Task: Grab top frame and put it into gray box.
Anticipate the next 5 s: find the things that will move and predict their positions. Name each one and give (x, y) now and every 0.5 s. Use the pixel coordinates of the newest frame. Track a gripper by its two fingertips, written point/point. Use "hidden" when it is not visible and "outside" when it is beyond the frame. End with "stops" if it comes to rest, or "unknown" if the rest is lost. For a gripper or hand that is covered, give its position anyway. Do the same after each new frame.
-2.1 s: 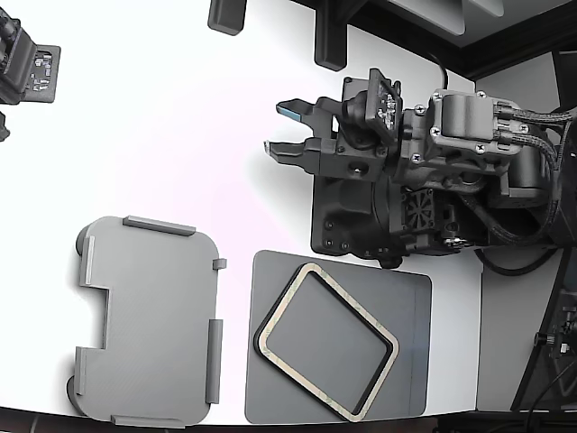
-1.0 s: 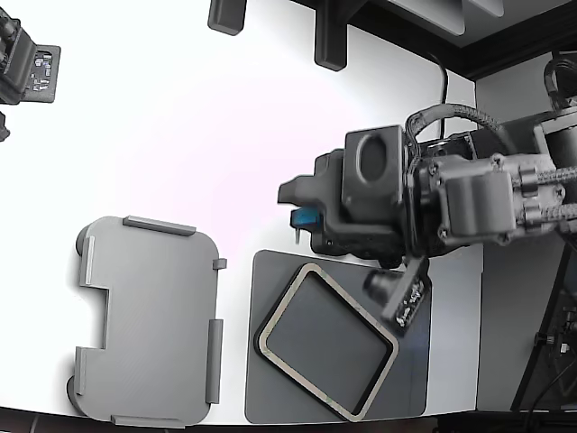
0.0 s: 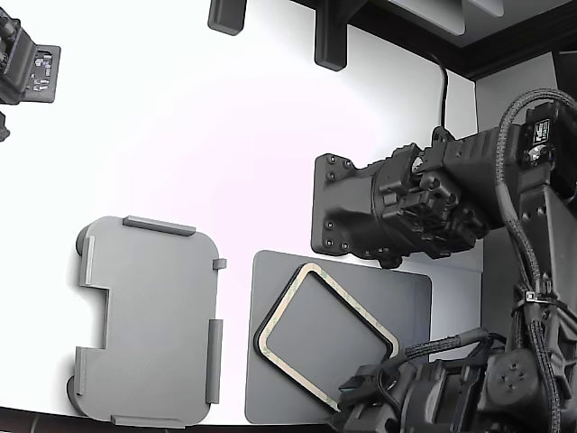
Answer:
black frame with tan adhesive backing: (328, 341) (328, 341) (328, 341) (328, 341) (328, 341) (328, 341) (328, 341) (329, 341) (330, 340) (334, 347) (327, 369)
black robot gripper: (330, 421)/(340, 390) (340, 416)/(349, 384) (337, 420)/(348, 392) (337, 424)/(348, 399) (337, 419)/(347, 397) (332, 414)/(340, 395) (329, 412)/(335, 396) (327, 410)/(333, 397) (328, 410)/(333, 400) (332, 415)/(337, 405) (316, 403)/(317, 391)

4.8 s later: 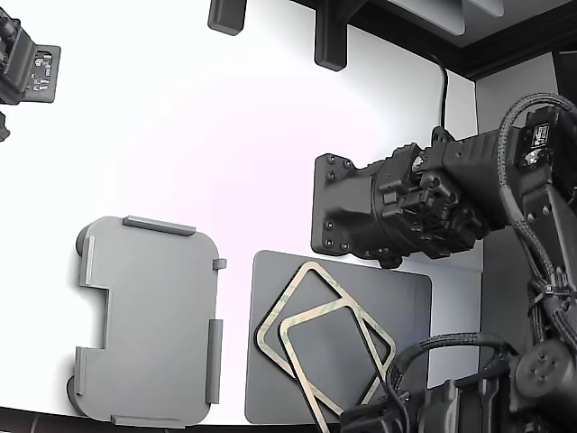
black frame with tan adhesive backing: (342, 374) (305, 361) (197, 336) (147, 317) (155, 329) (156, 329) (155, 325) (153, 321) stops
black robot gripper: (336, 427)/(341, 418) (287, 368)/(280, 352) (216, 263)/(223, 248) (201, 280)/(206, 268) (209, 292)/(215, 281) (209, 291)/(214, 279) (207, 287)/(213, 275) (206, 283)/(212, 271) (206, 281)/(212, 270) (204, 281)/(213, 267) (194, 268)/(209, 254)

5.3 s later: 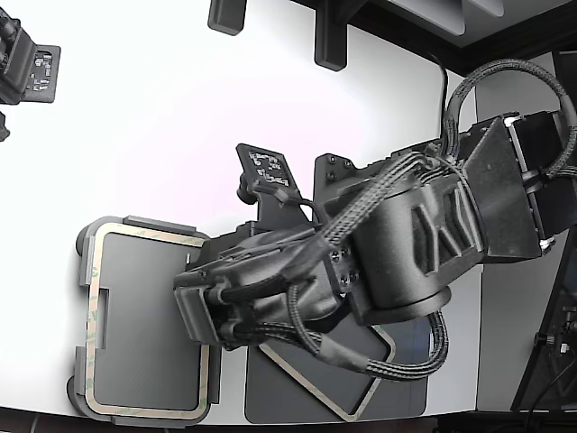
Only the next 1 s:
black robot gripper: (188, 260)/(207, 245) (212, 163)/(232, 138) (253, 133)/(266, 97)

